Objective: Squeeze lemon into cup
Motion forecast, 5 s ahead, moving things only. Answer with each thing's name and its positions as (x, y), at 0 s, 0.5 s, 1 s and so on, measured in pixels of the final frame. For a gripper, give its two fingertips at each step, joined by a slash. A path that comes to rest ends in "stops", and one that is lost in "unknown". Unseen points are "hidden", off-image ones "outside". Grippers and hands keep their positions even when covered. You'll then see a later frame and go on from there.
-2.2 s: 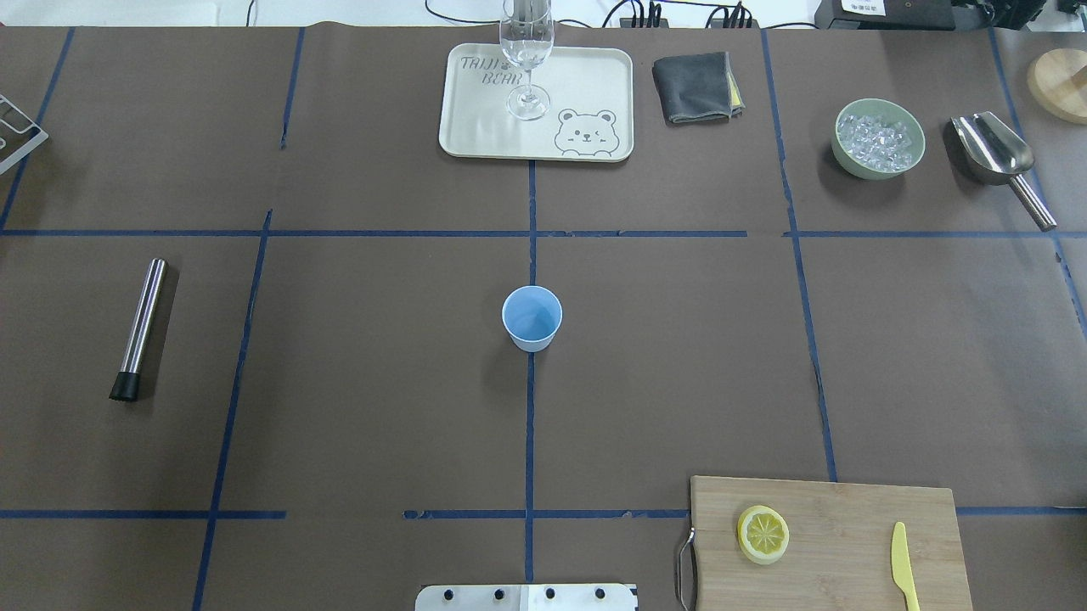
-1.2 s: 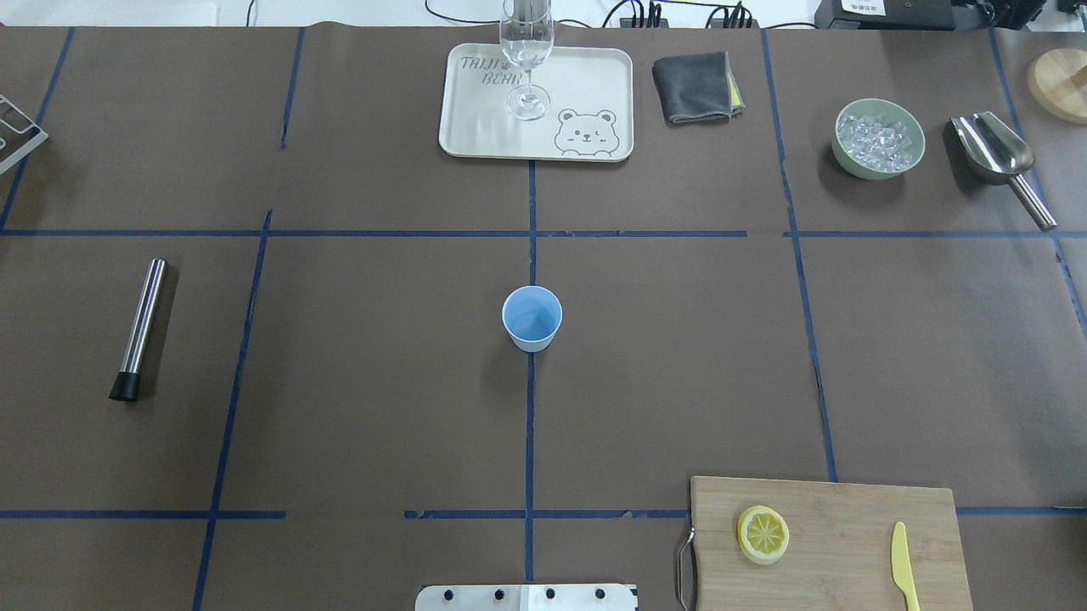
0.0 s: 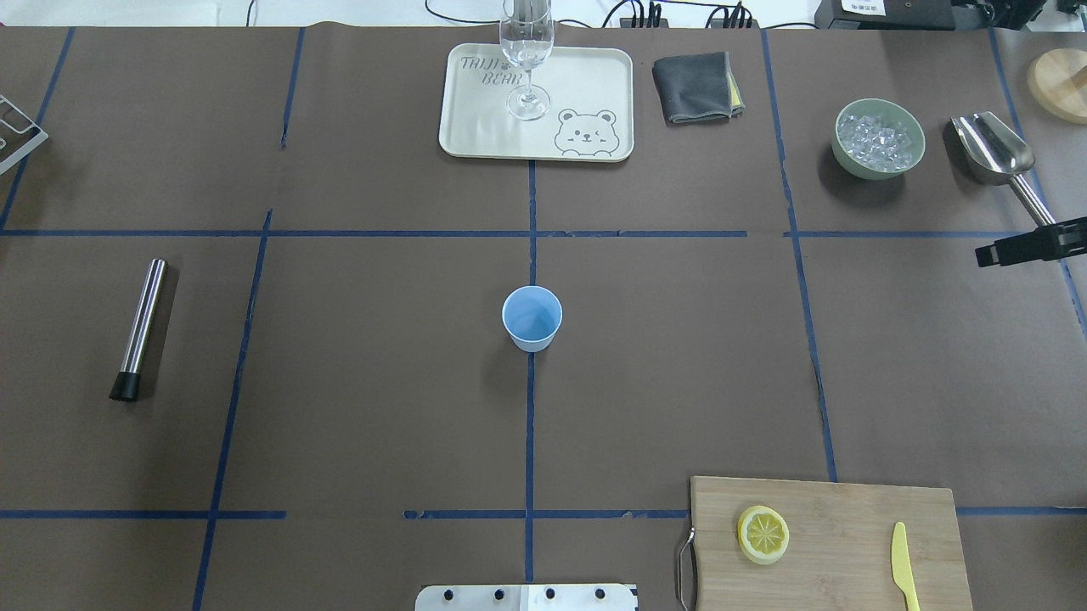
robot's right gripper: (973, 262)/(1034, 250) (835, 361)/(901, 355) (772, 444)/(841, 439) (745, 492)/(809, 489) (722, 511)/(786, 509) (727, 515)/(791, 512) (726, 521)/(789, 518) (728, 527)/(788, 524) (734, 529)/(789, 526) stops

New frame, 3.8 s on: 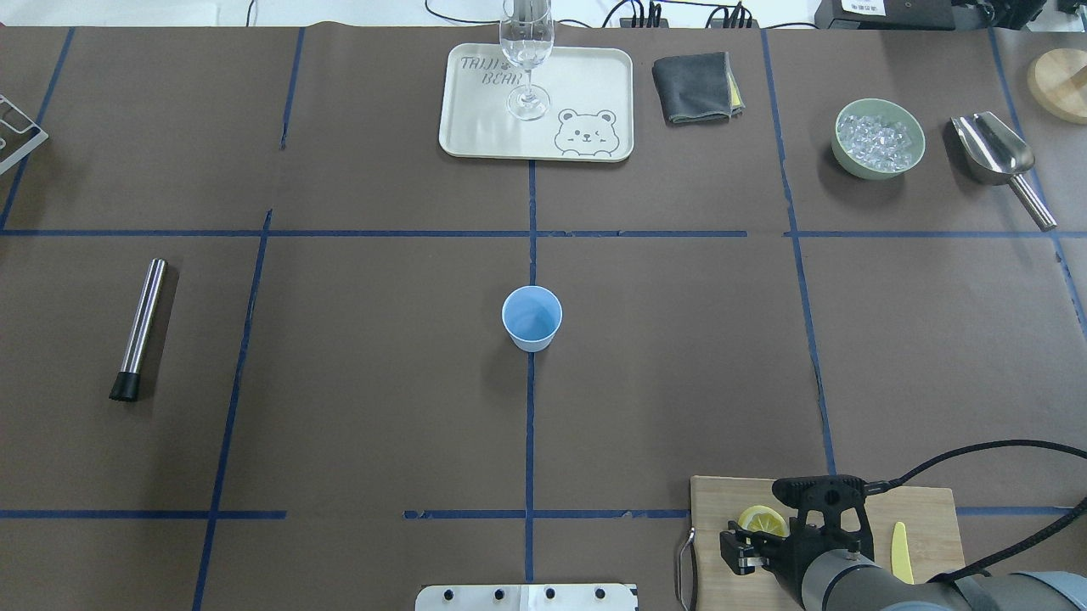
stack of lemon slices: (764, 531) (764, 531) (764, 531) (764, 524) (764, 509) (727, 472) hidden hidden hidden (532, 309) (533, 318)
robot's right gripper: (732, 529)/(790, 526) (737, 529)/(786, 525) (738, 528)/(784, 525) (735, 527)/(781, 524) (737, 514)/(786, 512) (703, 474)/(754, 476) (629, 396)/(671, 401) (565, 328)/(600, 332) (522, 291)/(551, 295) (521, 293)/(549, 297) (507, 296)/(561, 302)

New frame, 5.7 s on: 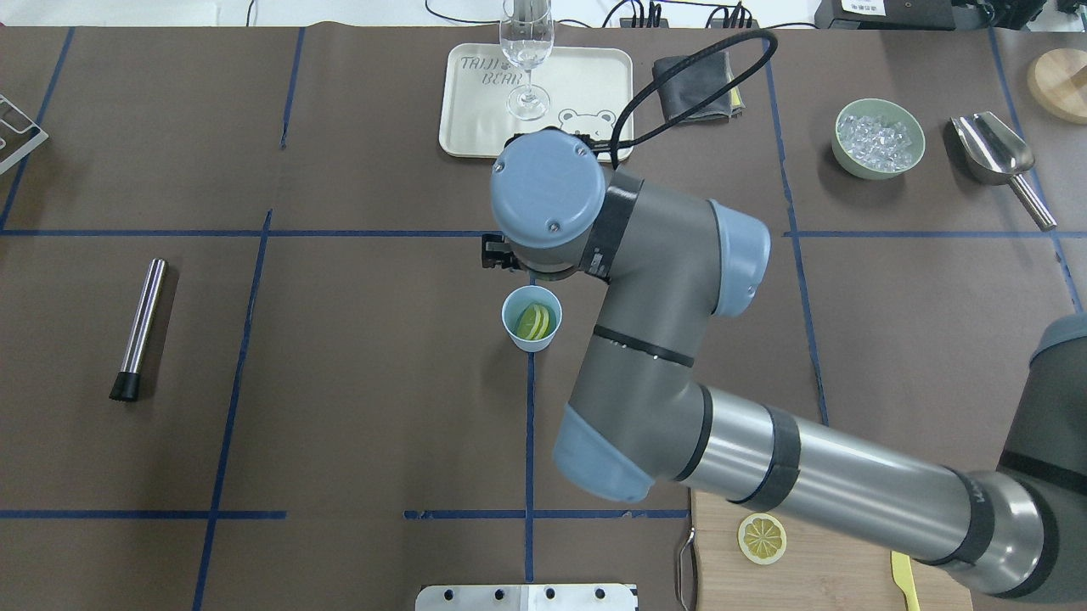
robot's left gripper: outside outside outside outside outside/(44, 216) (69, 242)/(105, 245) (112, 257)/(147, 260) (135, 276)/(170, 279) (141, 285)/(176, 289) stops
robot's right gripper: (520, 262)/(592, 262) (655, 174)/(724, 158) (868, 132)/(927, 107) outside outside outside stops

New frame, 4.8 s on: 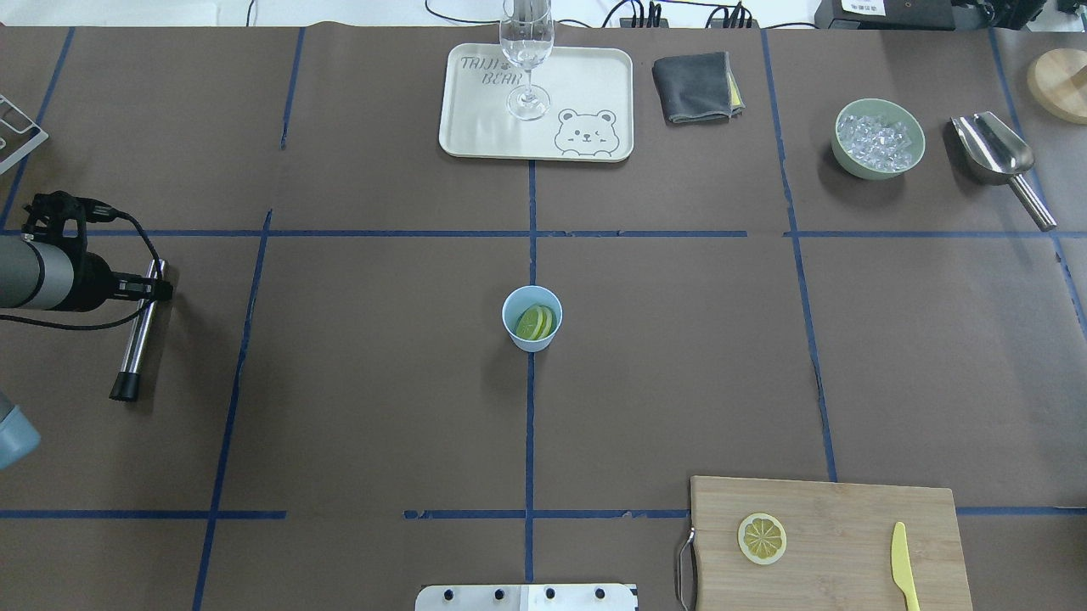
steel muddler with black tip: (139, 331) (136, 329) (156, 297) (222, 211) (345, 172) (490, 200) (541, 232) (551, 245) (548, 256) (545, 258) (537, 215)
robot's left gripper: (139, 288)/(172, 292) (148, 289)/(166, 291) (168, 260)/(185, 264) (244, 170)/(260, 183) (364, 117)/(379, 133) (515, 153)/(530, 169) (551, 188)/(565, 205) (559, 204)/(573, 221) (554, 220)/(569, 235) (560, 224)/(574, 239) (561, 177)/(577, 193)

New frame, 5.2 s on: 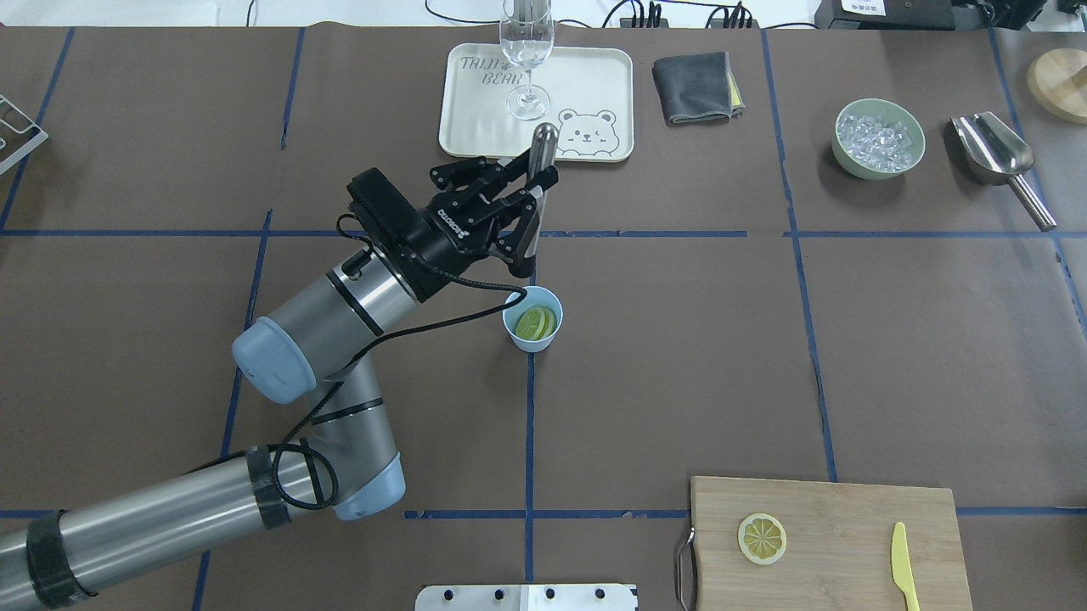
steel muddler with black tip: (533, 199) (446, 197) (359, 195) (284, 219) (212, 249) (164, 273) (171, 287) (183, 301) (189, 309) stops
robot's left gripper: (538, 155)/(555, 170) (487, 125)/(504, 138) (390, 150)/(406, 163) (271, 153)/(289, 164) (200, 199)/(221, 203) (166, 232)/(186, 235) (169, 246)/(189, 247) (189, 262)/(209, 263) (195, 271)/(214, 272) (181, 270)/(228, 275) (177, 257)/(240, 265)

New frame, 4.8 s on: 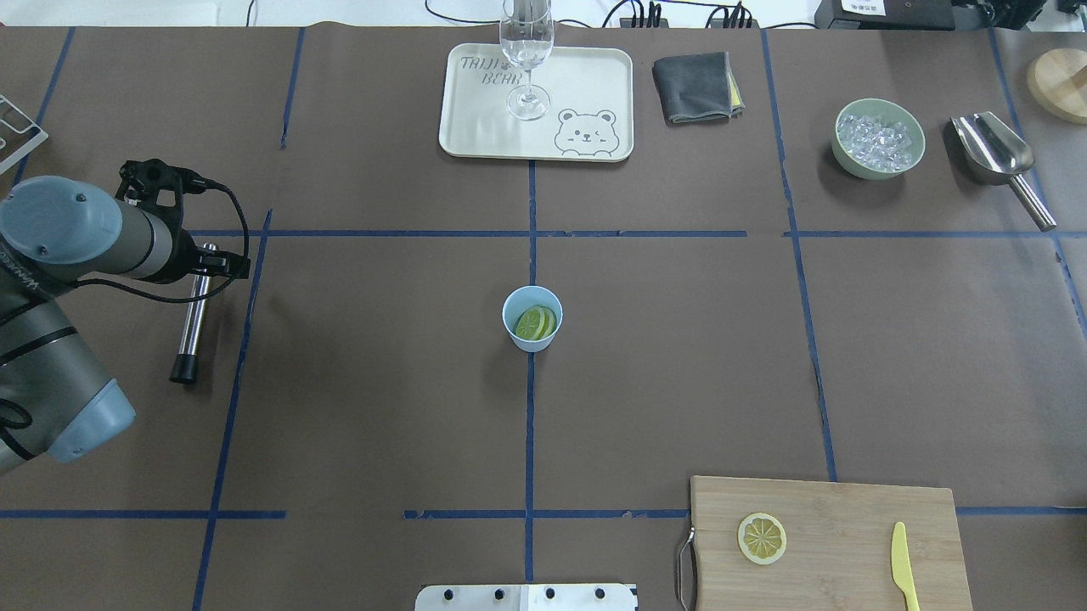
robot's left gripper: (176, 263)/(239, 272) (127, 222)/(191, 236) outside outside outside outside outside outside stops

